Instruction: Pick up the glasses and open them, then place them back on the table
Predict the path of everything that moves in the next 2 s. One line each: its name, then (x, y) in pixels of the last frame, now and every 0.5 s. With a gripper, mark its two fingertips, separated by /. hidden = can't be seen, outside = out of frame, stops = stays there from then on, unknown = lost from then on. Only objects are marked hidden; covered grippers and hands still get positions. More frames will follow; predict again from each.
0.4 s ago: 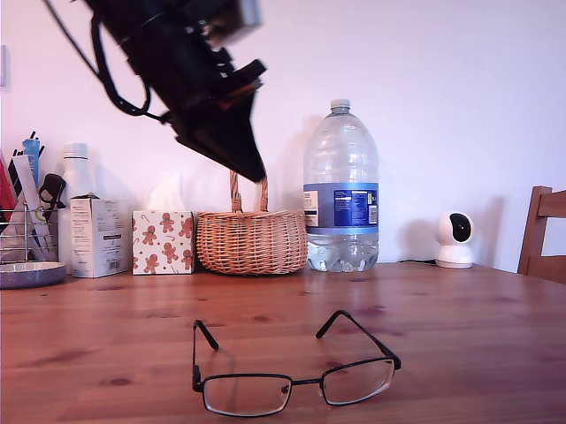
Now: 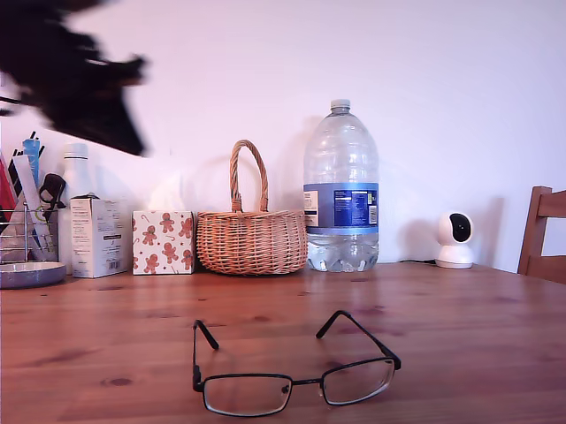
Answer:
robot's left gripper: (148, 152)/(148, 152) (3, 79)/(4, 79) outside outside outside

